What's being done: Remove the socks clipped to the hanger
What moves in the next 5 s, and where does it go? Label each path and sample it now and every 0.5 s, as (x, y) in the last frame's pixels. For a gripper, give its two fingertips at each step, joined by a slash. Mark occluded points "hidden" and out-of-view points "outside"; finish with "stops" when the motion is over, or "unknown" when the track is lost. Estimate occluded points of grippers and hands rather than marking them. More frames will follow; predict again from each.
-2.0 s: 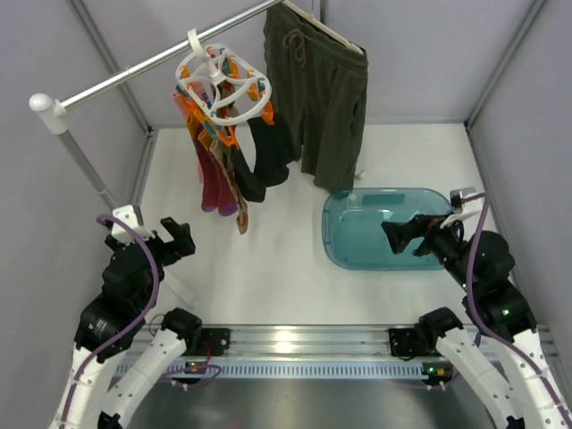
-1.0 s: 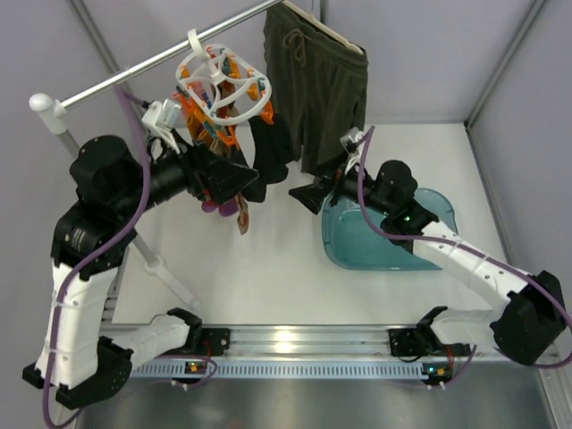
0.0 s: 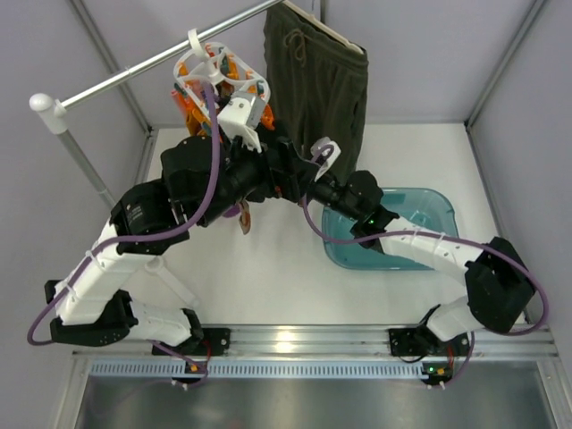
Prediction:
white round clip hanger: (222, 87) (221, 87) (220, 89) (218, 90) (217, 90) (216, 90) (216, 90) (214, 90) (211, 90) (210, 88) (213, 85)
black sock: (278, 157) (280, 165) hidden hidden hidden hidden hidden hidden hidden hidden (252, 195)
black sock: (248, 175) hidden (227, 174) (224, 175) (219, 175) (216, 175) (212, 176) (207, 175) (199, 174) (196, 173) (195, 170)
brown argyle sock: (232, 181) hidden hidden hidden (204, 170) (203, 170) (201, 170) (198, 170) hidden hidden hidden
maroon sock with purple toe: (222, 173) hidden (213, 173) (212, 172) (210, 170) (208, 169) (208, 167) (208, 164) hidden hidden hidden
brown argyle sock: (229, 125) (229, 124) (231, 122) (233, 119) (234, 117) (235, 115) (238, 111) (242, 107) (246, 106) (248, 105) (249, 102)
pink patterned sock: (197, 134) (197, 134) (200, 128) (204, 124) (207, 121) (209, 121) (213, 120) (215, 120) (215, 120) (216, 118) (219, 112)
robot's left gripper: (277, 153)/(316, 165) (250, 149)/(299, 151) (240, 141)/(290, 135) (235, 137)/(280, 131) (231, 130)/(271, 123) (240, 130)/(282, 125) (231, 131)/(270, 125) (225, 131)/(258, 126) (218, 133)/(239, 130) (217, 133)/(224, 132) (223, 137)/(249, 137)
robot's right gripper: (273, 177)/(273, 177) (271, 193)/(271, 193) (262, 203)/(262, 203) (258, 209)/(258, 209) (254, 210)/(254, 210) (250, 207)/(250, 207) (238, 210)/(238, 210) (236, 213)/(236, 212) (237, 214)/(237, 214) (237, 215)/(237, 215) (253, 220)/(253, 219)

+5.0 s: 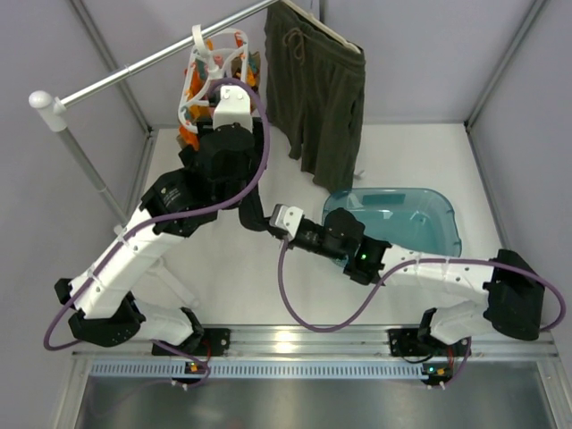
white round clip hanger: (213, 85) (224, 82) (222, 82) (224, 79) (236, 80) (235, 80) (233, 82) (238, 79) (243, 77) stops
black sock: (252, 195) (277, 191) (280, 192) (283, 197) (283, 197) (282, 195) (283, 192) (281, 203) (293, 245) (360, 203) (378, 228)
black sock: (195, 170) (232, 180) (229, 173) (234, 165) (232, 170) (238, 171) (249, 167) (250, 165) (249, 164) (242, 151) (231, 156)
brown argyle sock: hidden (227, 184) (221, 179) (221, 168) (223, 168) (232, 172) (243, 171) (242, 166) (242, 166) (236, 166) (231, 149)
maroon sock with purple toe: hidden hidden (213, 163) (212, 152) hidden (228, 164) (229, 167) (232, 161) (232, 161) hidden (247, 145)
brown argyle sock: (249, 102) (248, 107) (235, 110) (234, 106) (250, 107) (245, 111) (232, 116) (243, 114) (254, 112) (265, 116) (278, 115)
pink patterned sock: (219, 112) (222, 112) (206, 118) (209, 111) (228, 116) (220, 120) (200, 122) (215, 116) (225, 117) (246, 120) (255, 127)
robot's left gripper: (224, 138)/(254, 138) (255, 142)/(294, 159) (246, 131)/(282, 150) (257, 134)/(288, 148) (251, 132)/(285, 142) (258, 127)/(288, 139) (272, 120)/(292, 128) (278, 118)/(291, 122) (281, 114)/(288, 116) (271, 135)/(294, 145) (242, 176)/(270, 186)
robot's right gripper: (254, 219)/(255, 219) (282, 215)/(282, 214) (284, 221)/(284, 221) (289, 228)/(289, 228) (289, 230)/(289, 230) (284, 231)/(284, 231) (283, 234)/(283, 234) (279, 241)/(279, 241) (283, 251)/(283, 251) (360, 195)/(360, 195) (364, 210)/(393, 209)

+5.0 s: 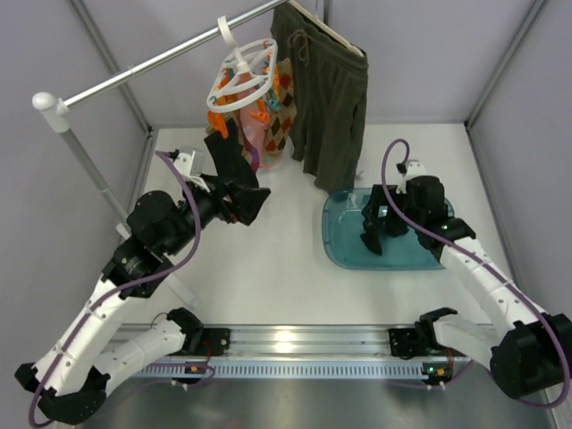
black sock: (231, 156) (231, 158) (246, 158) (244, 161) (243, 165) (257, 173) (294, 185) (290, 183) (270, 179) (270, 190) (327, 229)
brown argyle sock: (231, 147) (230, 166) (242, 168) (240, 168) (239, 168) (241, 168) (248, 166) stops
maroon sock with purple toe: (247, 145) (233, 159) (239, 163) stops
brown argyle sock: (279, 114) (255, 129) (263, 129) (262, 128) (262, 127) (260, 126) stops
pink patterned sock: (256, 128) (241, 125) (247, 127) (247, 127) (247, 127) (241, 126) (231, 125) (229, 125) (230, 125) (228, 127) (234, 127)
robot's left gripper: (239, 179)/(268, 188) (160, 195)/(196, 193) (166, 186)/(201, 187) (191, 138)/(229, 136) (211, 125)/(240, 126) (232, 115)/(243, 116) (242, 123)/(253, 124) (244, 117)/(253, 116) (240, 116)/(253, 114) (247, 110)/(249, 109) (238, 116)/(264, 116)
robot's right gripper: (363, 210)/(392, 209) (274, 211)/(296, 187) (251, 182)/(254, 179) (249, 188)/(249, 188) (245, 193)/(245, 193) (250, 203)/(250, 203) (344, 211)/(344, 211) (310, 215)/(310, 215) (289, 209)/(290, 209) (287, 211)/(287, 211) (332, 217)/(332, 217)

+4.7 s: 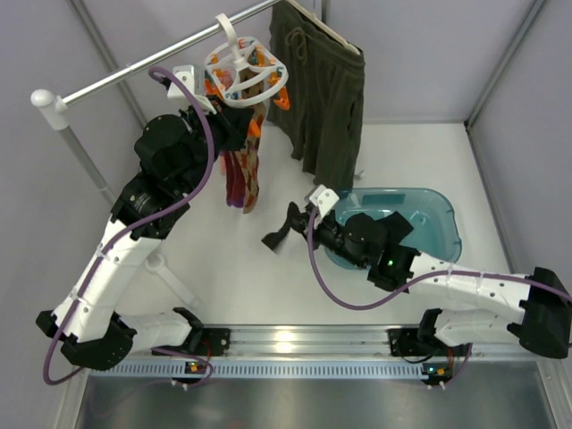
black sock: (284, 227) (366, 231) (381, 231) (393, 231) stops
brown argyle sock: (247, 165) (249, 166) (242, 164) (236, 163) (237, 166) (245, 168) (251, 171) (252, 177) (253, 186) (249, 191) (290, 245)
maroon sock with purple toe: (237, 163) (240, 164) (240, 163) (240, 162) (238, 162) (239, 162) (241, 164) (243, 166) (242, 162) (248, 159) (264, 161)
pink patterned sock: (227, 128) (241, 127) (244, 127) (246, 127) (248, 127) (249, 127) (247, 128) (238, 133) (242, 133) (232, 134) (230, 134)
robot's left gripper: (247, 109)/(249, 108) (235, 132)/(270, 133) (194, 167)/(231, 165) (147, 200)/(185, 192) (156, 203)/(194, 197) (172, 175)/(210, 168) (196, 136)/(231, 131) (206, 134)/(238, 132) (222, 118)/(245, 117) (224, 103)/(241, 103) (230, 99)/(250, 100)
robot's right gripper: (290, 215)/(290, 215) (383, 208)/(383, 208) (375, 216)/(409, 215) (258, 205)/(286, 187) (228, 191)/(252, 178) (246, 183)/(246, 183) (259, 189)/(259, 189) (256, 198)/(256, 198) (255, 207)/(255, 207) (256, 216)/(256, 216) (281, 228)/(281, 228)

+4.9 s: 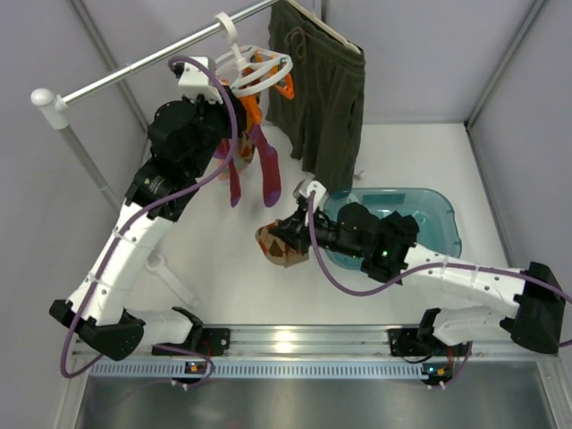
brown argyle sock: (281, 245) (359, 242) (410, 239) (417, 236) stops
maroon sock with purple toe: (266, 161) (249, 164) (238, 165) (238, 162) (240, 164) (253, 165) (261, 171) (262, 178) (265, 200) (297, 223) (364, 233)
maroon sock with purple toe: (231, 161) (232, 160) (232, 159) (231, 159) (232, 159) (236, 160) (238, 161) (238, 162) (240, 158) (249, 160) (235, 155)
brown argyle sock: (245, 130) (258, 130) (265, 129) (262, 127) (263, 125) (262, 124) (261, 122) (262, 122) (275, 122) (278, 125) (261, 123)
pink patterned sock: (229, 134) (241, 131) (248, 130) (248, 130) (247, 130) (244, 131) (241, 132) (240, 132) (249, 133) (254, 135) (238, 129)
robot's left gripper: (233, 99)/(246, 100) (213, 127)/(249, 126) (187, 175)/(222, 173) (154, 204)/(189, 200) (161, 205)/(196, 202) (190, 150)/(226, 145) (218, 124)/(246, 121) (214, 118)/(243, 117) (238, 101)/(247, 101) (230, 99)/(253, 99) (214, 158)/(245, 154)
robot's right gripper: (269, 227)/(269, 227) (381, 199)/(381, 199) (361, 212)/(391, 211) (237, 193)/(264, 173) (239, 170)/(241, 168) (256, 181)/(256, 181) (262, 186)/(262, 186) (260, 199)/(260, 199) (257, 205)/(257, 205) (275, 220)/(276, 220) (370, 199)/(373, 199)

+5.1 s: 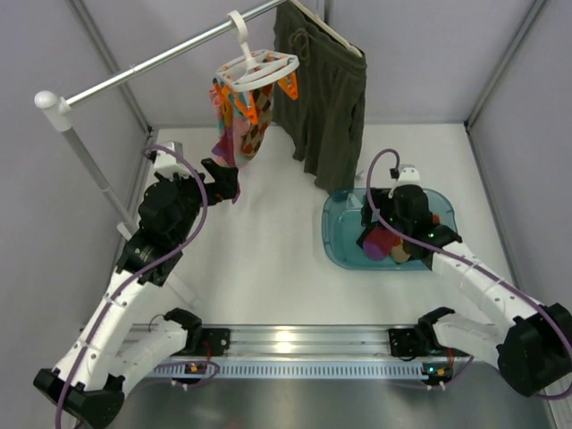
white round clip hanger: (256, 74) (257, 75) (257, 75) (259, 72) (260, 69) (261, 65) (260, 67) (261, 59) (265, 54) stops
maroon sock with purple toe: (384, 236) (393, 224) stops
maroon sock with purple toe: (229, 152) (244, 157) (240, 154) (252, 160) (255, 163) (256, 164) (251, 166) (248, 162) (265, 167) (260, 171) (261, 174)
brown argyle sock: (256, 122) (270, 125) (268, 122) (269, 122) (267, 121) (269, 120) (264, 124) (262, 123) (265, 121) (249, 121) (258, 128)
pink patterned sock: (232, 127) (244, 138) (238, 136) (238, 137) (237, 139) (241, 140) (236, 140) (238, 141) (244, 143) (235, 145) (238, 146)
robot's left gripper: (204, 174)/(235, 168) (170, 212)/(204, 204) (166, 226)/(199, 216) (171, 192)/(205, 182) (211, 120)/(237, 112) (216, 108)/(239, 102) (211, 108)/(232, 103) (237, 89)/(243, 88) (238, 89)/(246, 88) (239, 88)/(247, 87) (232, 91)/(257, 87)
robot's right gripper: (362, 209)/(392, 209) (284, 211)/(308, 194) (228, 168)/(242, 160) (251, 181)/(252, 181) (257, 184)/(257, 184) (253, 189)/(253, 189) (251, 191)/(251, 191) (246, 192)/(247, 192) (273, 207)/(274, 207) (264, 198)/(264, 198) (264, 202)/(265, 202)

